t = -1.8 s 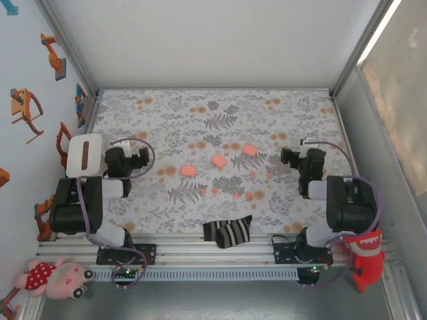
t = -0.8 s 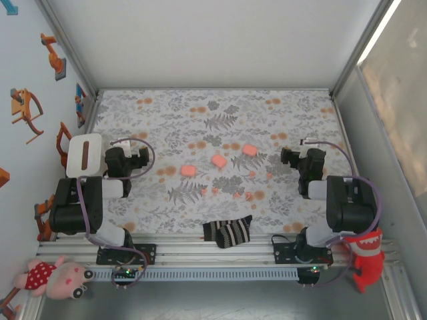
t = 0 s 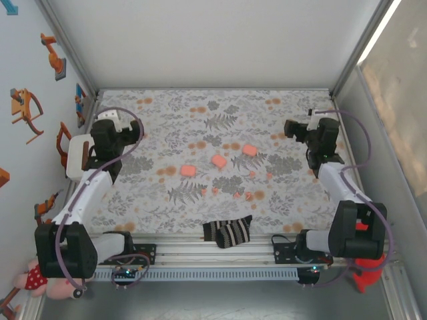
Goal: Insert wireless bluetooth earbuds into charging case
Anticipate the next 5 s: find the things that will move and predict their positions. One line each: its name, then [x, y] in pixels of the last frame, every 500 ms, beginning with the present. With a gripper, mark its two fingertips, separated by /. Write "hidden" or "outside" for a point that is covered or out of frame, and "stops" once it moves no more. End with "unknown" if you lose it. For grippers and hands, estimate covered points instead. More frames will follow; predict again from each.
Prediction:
robot's left gripper: [112, 125]/[136, 119] [126, 156]/[145, 145] [130, 175]/[148, 162] [128, 178]/[147, 166] [128, 179]/[146, 166] [128, 180]/[146, 167] [128, 181]/[146, 168] [129, 181]/[147, 168] [147, 165]/[162, 156] [180, 151]/[188, 150] [188, 147]/[195, 146]
robot's right gripper: [290, 120]/[312, 123] [251, 131]/[271, 126] [213, 160]/[227, 145] [199, 177]/[206, 158] [193, 179]/[196, 160] [189, 179]/[191, 163] [188, 177]/[189, 165] [188, 176]/[189, 168] [197, 159]/[199, 149] [201, 150]/[203, 139] [199, 154]/[201, 143]

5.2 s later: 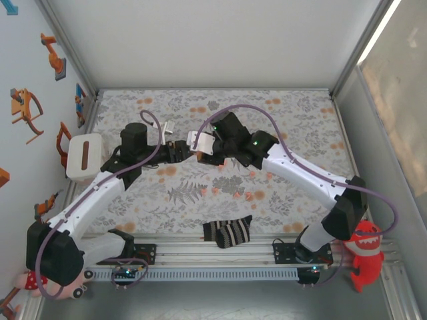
pink charging case: hidden hidden hidden hidden [194, 149] [194, 151] [194, 154] [194, 155] stops
robot's left gripper: [192, 148]/[198, 147] [199, 149]/[203, 149] [200, 150]/[203, 150] [199, 151]/[201, 152] [196, 150]/[198, 151] [191, 152]/[194, 156] [193, 156]/[194, 161] [192, 155]/[194, 160] [191, 154]/[193, 160] [191, 155]/[193, 160] [192, 159]/[194, 164]
robot's right gripper: [198, 156]/[200, 144] [197, 156]/[200, 145] [198, 157]/[200, 145] [198, 157]/[200, 146] [197, 163]/[202, 140] [216, 155]/[225, 133] [203, 157]/[209, 138] [199, 160]/[204, 141] [198, 158]/[203, 140] [198, 157]/[204, 139] [198, 151]/[204, 133]

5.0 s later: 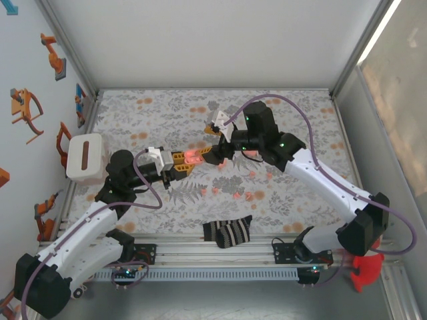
pink charging case: [193, 157] [186, 161] [169, 164] [165, 170] stops
robot's left gripper: [192, 159]/[194, 164] [184, 163]/[187, 168] [165, 166]/[169, 171] [161, 172]/[164, 177] stops
robot's right gripper: [198, 151]/[204, 133] [207, 140]/[218, 125] [212, 158]/[220, 153] [201, 183]/[204, 175] [202, 191]/[201, 181] [203, 195]/[201, 185] [203, 194]/[201, 186] [202, 193]/[201, 186] [203, 194]/[201, 188] [202, 193]/[201, 190] [203, 188]/[203, 185]

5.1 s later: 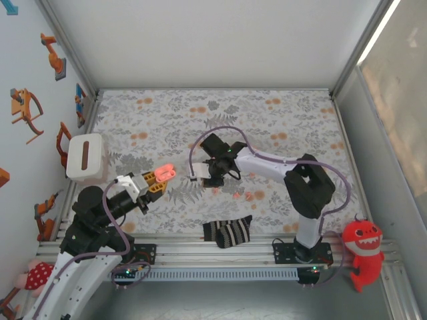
pink charging case: [164, 173] [172, 165] [180, 157] [184, 154] [186, 154] hidden hidden hidden [185, 153] [183, 154] [178, 158]
robot's left gripper: [162, 174]/[165, 179] [169, 168]/[173, 172] [179, 158]/[183, 162] [186, 155]/[189, 160] [187, 156]/[190, 160] [186, 156]/[189, 160] [186, 156]/[189, 161] [186, 158]/[189, 163] [186, 158]/[189, 162] [184, 158]/[187, 162] [177, 159]/[180, 164]
robot's right gripper: [203, 184]/[202, 181] [207, 158]/[207, 154] [204, 145]/[205, 141] [192, 152]/[193, 148] [185, 155]/[186, 150] [182, 153]/[183, 149] [184, 156]/[184, 151] [183, 161]/[184, 155] [182, 163]/[183, 154] [198, 143]/[207, 127] [234, 132]/[253, 123]

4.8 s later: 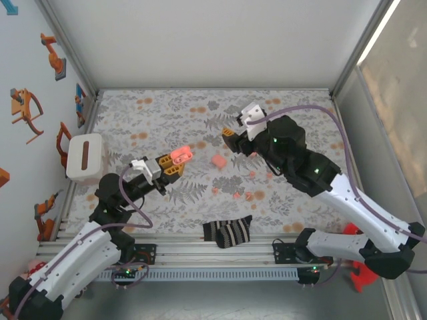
pink charging case: [181, 155] [172, 162] [168, 167] [169, 167] [169, 167] [169, 167] [169, 167] [169, 167] [170, 167] [171, 167] [175, 163]
pink earbud: [178, 160] [169, 167] [165, 173] [166, 173] [166, 173] [166, 173] [166, 173] [166, 173] [167, 172] [169, 172] [171, 168]
robot's left gripper: [180, 158]/[183, 163] [170, 164]/[173, 169] [166, 169]/[169, 174] [166, 169]/[170, 174] [166, 169]/[170, 174] [166, 169]/[170, 174] [166, 169]/[170, 174] [166, 169]/[170, 174] [166, 169]/[170, 174] [168, 169]/[171, 174] [173, 165]/[176, 170]
robot's right gripper: [224, 128]/[243, 114] [226, 148]/[242, 141] [212, 173]/[224, 169] [209, 184]/[220, 182] [210, 187]/[219, 186] [212, 191]/[219, 190] [211, 191]/[218, 190] [212, 191]/[217, 190] [213, 191]/[217, 190] [213, 180]/[217, 179] [221, 154]/[225, 151]

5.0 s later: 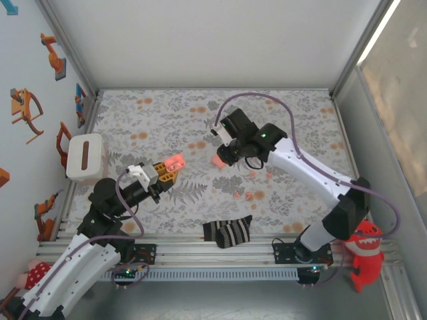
pink charging case: [175, 163] [183, 161] [188, 159] stops
pink earbud: [171, 168] [180, 166] [184, 164] stops
robot's left gripper: [173, 165]/[176, 170] [182, 163]/[185, 167] [186, 161]/[189, 166] stops
robot's right gripper: [221, 154]/[224, 152] [223, 143]/[225, 139] [213, 148]/[214, 144] [205, 152]/[205, 148] [200, 154]/[200, 150] [197, 156]/[196, 152] [196, 159]/[196, 155] [195, 162]/[195, 156] [194, 163]/[194, 155] [195, 166]/[195, 155] [206, 150]/[213, 132]

